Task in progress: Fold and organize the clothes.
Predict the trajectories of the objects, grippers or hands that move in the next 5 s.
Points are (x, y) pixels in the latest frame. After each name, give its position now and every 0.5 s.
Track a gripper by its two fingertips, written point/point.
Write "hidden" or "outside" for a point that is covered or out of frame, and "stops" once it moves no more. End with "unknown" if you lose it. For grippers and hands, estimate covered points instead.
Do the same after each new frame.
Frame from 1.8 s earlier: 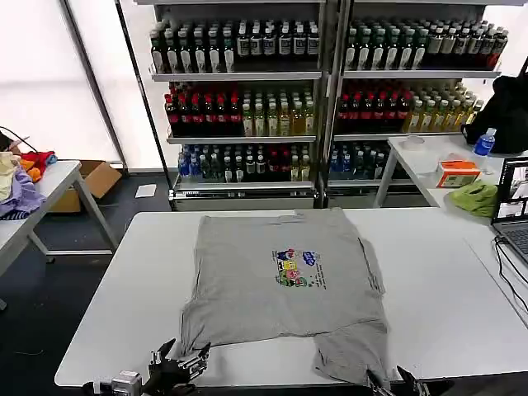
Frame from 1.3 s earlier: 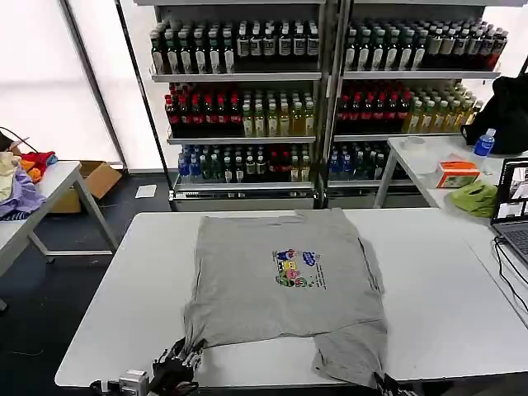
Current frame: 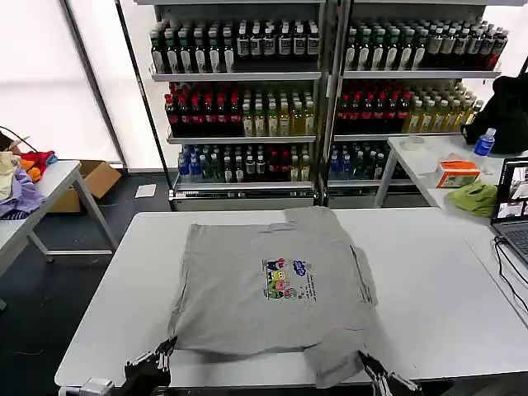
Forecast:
gray printed T-shirt: (276, 292) (278, 276) (278, 265) (276, 263) (276, 265) (276, 272) (274, 297) (273, 308) stops
robot's left gripper: (179, 329)/(180, 329) (186, 282)/(186, 282) (165, 267)/(190, 266) (173, 293)/(197, 293) (189, 300)/(189, 300) (182, 310)/(182, 310) (147, 349)/(179, 348) (138, 317)/(170, 320) (163, 274)/(189, 281) (179, 257)/(201, 264) (196, 258)/(196, 258)
robot's right gripper: (362, 323)/(362, 323) (363, 264)/(363, 264) (340, 254)/(366, 252) (356, 288)/(356, 288) (354, 295)/(354, 295) (364, 308)/(364, 308) (362, 342)/(392, 337) (359, 278)/(386, 271) (331, 236)/(351, 228) (318, 234)/(337, 227) (322, 237)/(322, 237)

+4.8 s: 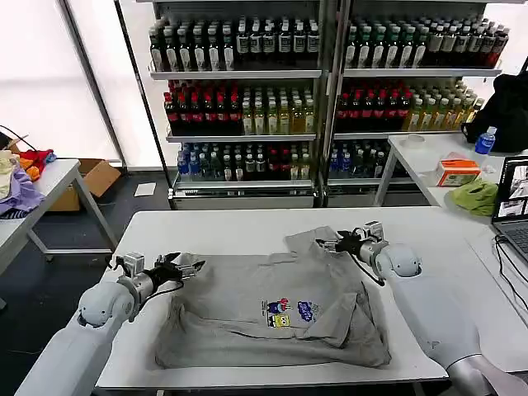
gray printed T-shirt: (273, 308) (273, 308) (272, 308) (272, 313) (272, 318) (274, 325) (274, 327) (274, 327) (272, 327) (234, 325) (187, 321)
robot's left gripper: (187, 254)/(206, 260) (195, 258)/(195, 258) (193, 258)/(193, 258) (185, 241)/(186, 242) (180, 279)/(180, 279) (153, 305)/(182, 312) (145, 315)/(177, 315) (181, 330)/(182, 330) (193, 329)/(194, 329) (150, 315)/(150, 315) (86, 275)/(86, 275)
robot's right gripper: (317, 239)/(328, 234) (322, 239)/(322, 239) (323, 237)/(323, 237) (327, 228)/(327, 228) (348, 268)/(348, 268) (346, 295)/(372, 289) (354, 285)/(382, 277) (356, 284)/(385, 275) (356, 282)/(385, 274) (352, 281)/(380, 272) (351, 283)/(379, 275)

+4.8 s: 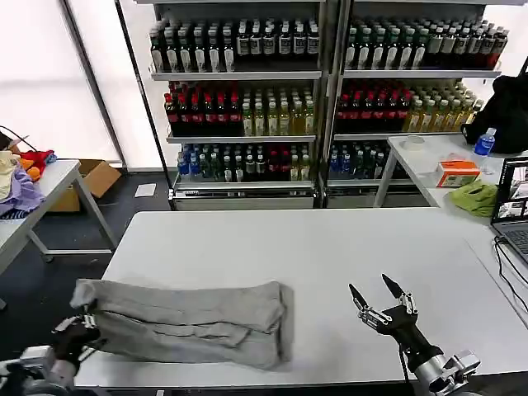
gray printed T-shirt: (183, 323) (194, 318) (216, 324) (215, 325) (214, 325) (214, 325) (215, 325) (197, 316) (148, 295) (159, 293) (212, 302)
robot's left gripper: (91, 297)/(92, 297) (147, 275)/(147, 275) (220, 303)/(239, 303) (233, 300)/(259, 296) (173, 285)/(202, 281) (172, 311)/(180, 310) (187, 317)/(187, 317) (168, 296)/(168, 296) (97, 267)/(98, 267) (185, 269)/(204, 265) (261, 284)/(283, 278)
robot's right gripper: (350, 281)/(378, 273) (355, 286)/(383, 278) (357, 289)/(385, 281) (354, 290)/(383, 281) (348, 294)/(376, 285) (349, 294)/(377, 286) (353, 295)/(381, 286) (351, 294)/(379, 285) (353, 293)/(381, 285) (354, 297)/(383, 289) (333, 297)/(361, 292)

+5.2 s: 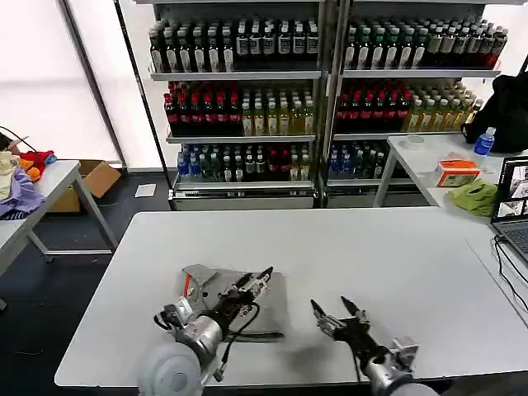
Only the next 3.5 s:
gray printed T-shirt: (233, 306) (232, 306) (252, 307) (289, 306) (300, 305) (305, 305) stops
robot's left gripper: (251, 274)/(274, 268) (221, 261)/(245, 254) (207, 260)/(230, 253) (205, 259)/(229, 252) (197, 260)/(222, 253) (197, 261)/(222, 254) (190, 263)/(218, 259) (178, 268)/(212, 271)
robot's right gripper: (308, 298)/(333, 295) (263, 306)/(263, 306) (276, 303)/(276, 303) (329, 302)/(354, 297) (319, 286)/(345, 279) (311, 289)/(338, 285) (369, 259)/(400, 255) (382, 272)/(413, 267)

